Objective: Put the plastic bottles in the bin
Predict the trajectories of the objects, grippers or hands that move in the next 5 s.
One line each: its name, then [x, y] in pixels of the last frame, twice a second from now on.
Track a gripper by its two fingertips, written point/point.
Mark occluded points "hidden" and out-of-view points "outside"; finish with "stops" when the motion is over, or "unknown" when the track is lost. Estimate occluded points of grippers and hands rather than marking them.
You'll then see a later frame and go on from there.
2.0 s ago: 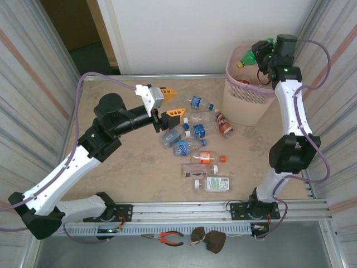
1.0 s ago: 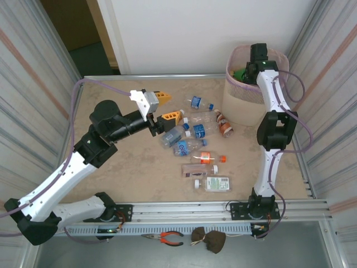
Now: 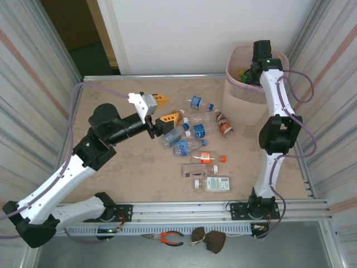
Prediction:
bottle with red and gold label: [173, 119] [173, 119] [173, 119] [173, 119] [173, 119] [173, 119] [173, 119] [173, 119] [173, 119] [173, 108] [174, 97]
robot's left gripper: [169, 101]/[178, 115] [168, 100]/[177, 115] [170, 100]/[180, 112] [166, 98]/[176, 105] [163, 104]/[171, 107] [165, 114]/[175, 115] [166, 120]/[175, 121] [167, 122]/[176, 123] [168, 123]/[176, 124] [166, 116]/[174, 118] [167, 100]/[174, 104]
robot's right gripper: [256, 66]/[251, 83] [265, 53]/[259, 73] [267, 55]/[270, 74] [272, 58]/[287, 70] [272, 74]/[289, 85] [272, 76]/[290, 87] [272, 77]/[289, 88] [272, 77]/[289, 88] [272, 78]/[289, 89] [272, 77]/[289, 88] [262, 71]/[277, 80]

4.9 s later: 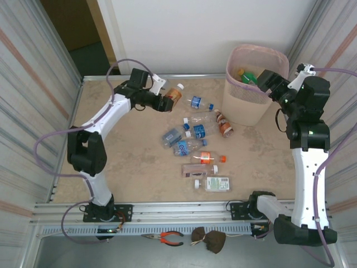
bottle with red and gold label: [172, 97] [182, 94] [192, 92] [192, 92] [192, 92] [196, 90] [212, 79] [229, 69] [253, 59] [263, 65] [262, 71]
robot's left gripper: [166, 102]/[174, 106] [174, 91]/[180, 100] [185, 93]/[190, 105] [185, 92]/[191, 105] [184, 91]/[190, 105] [185, 92]/[191, 105] [184, 90]/[192, 106] [181, 91]/[190, 108] [176, 93]/[185, 110] [175, 95]/[184, 112] [175, 99]/[184, 115]
robot's right gripper: [265, 73]/[281, 82] [244, 69]/[258, 74] [219, 72]/[231, 74] [209, 77]/[217, 78] [203, 77]/[211, 79] [201, 78]/[207, 80] [202, 78]/[206, 79] [235, 61]/[239, 64] [267, 45]/[273, 47] [266, 52]/[273, 53] [261, 61]/[268, 60]

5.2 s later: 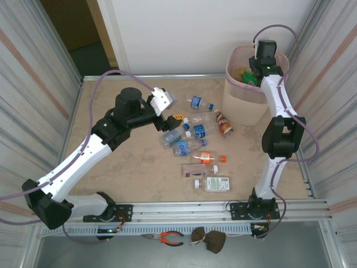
bottle with red and gold label: [262, 74] [256, 80] [257, 81] stops
square clear bottle with blue cap: [174, 135] [174, 135] [174, 135] [174, 135] [174, 135] [174, 135] [174, 135] [174, 136] [171, 133] [167, 131] [169, 130]
robot's left gripper: [174, 100]/[184, 116] [173, 101]/[183, 117] [173, 102]/[183, 118] [174, 103]/[184, 119] [178, 108]/[187, 121] [174, 122]/[181, 133] [170, 130]/[178, 139] [170, 133]/[178, 142] [162, 132]/[170, 138] [159, 134]/[168, 140] [160, 137]/[169, 144]
robot's right gripper: [260, 61]/[267, 59] [252, 80]/[260, 78] [251, 72]/[266, 69] [258, 57]/[275, 56] [269, 62]/[289, 62] [274, 75]/[294, 77] [274, 80]/[294, 82] stops

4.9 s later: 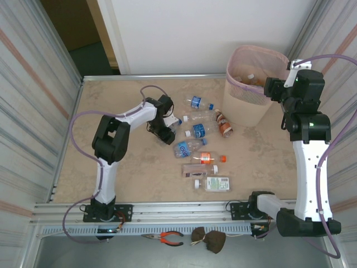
square clear bottle with blue cap: [168, 132] [171, 122] [173, 112] [176, 102] [184, 101] [191, 105] [194, 107] [194, 117] [169, 127] [166, 121] [162, 114]
round bottle with blue and pink label: [189, 147] [189, 147] [189, 147] [189, 147] [189, 147] [189, 147] [189, 147] [189, 147] [186, 142] [185, 141] [183, 140]
robot's left gripper: [160, 136]/[169, 143] [160, 137]/[168, 143] [159, 125]/[168, 132] [170, 109]/[178, 117] [187, 104]/[189, 116] [198, 109]/[196, 125] [199, 110]/[197, 128] [200, 110]/[197, 128] [199, 110]/[197, 125] [171, 98]/[179, 107] [151, 100]/[163, 102]
robot's right gripper: [273, 80]/[294, 82] [273, 80]/[293, 82] [267, 77]/[286, 80] [246, 78]/[260, 80] [214, 97]/[224, 84] [196, 113]/[199, 91] [190, 120]/[192, 99] [190, 117]/[192, 101] [190, 113]/[192, 101] [194, 108]/[198, 97] [196, 108]/[201, 97]

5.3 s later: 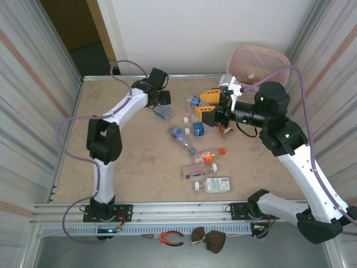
square clear bottle with blue cap: [160, 110] [161, 110] [161, 110] [161, 110] [160, 108] [161, 99] [168, 79] [175, 84] [186, 102] [189, 102] [192, 102]
robot's left gripper: [152, 102]/[166, 100] [154, 117]/[168, 107] [160, 120]/[170, 111] [161, 120]/[170, 113] [161, 121]/[169, 115] [159, 108]/[169, 105] [170, 88]/[178, 92] [180, 89]/[183, 101] [194, 104]/[192, 121] [197, 105]/[194, 122] [199, 104]/[196, 121]
robot's right gripper: [196, 108]/[202, 97] [197, 109]/[203, 97] [199, 111]/[205, 99] [201, 110]/[207, 99] [204, 111]/[210, 98] [207, 108]/[214, 96] [210, 105]/[220, 92] [210, 105]/[221, 87] [197, 115]/[202, 88] [190, 115]/[192, 92] [190, 112]/[192, 96]

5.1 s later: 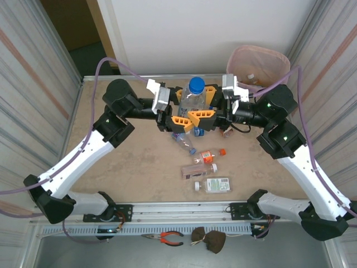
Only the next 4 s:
square clear bottle with blue cap: [192, 102] [208, 85] [225, 76] [243, 68] [252, 67] [250, 75] stops
robot's left gripper: [198, 103]/[196, 122] [186, 96]/[188, 120] [183, 97]/[186, 121] [181, 97]/[185, 120] [179, 101]/[184, 124] [175, 105]/[181, 127] [174, 106]/[180, 128] [174, 106]/[179, 128] [177, 105]/[183, 126]
robot's right gripper: [190, 111]/[192, 95] [205, 91]/[211, 79] [254, 50]/[262, 52] [263, 57]/[266, 64] [253, 63]/[252, 73] [252, 71]/[247, 83] [256, 64]/[249, 82] [265, 56]/[260, 70] [254, 65]/[252, 72]

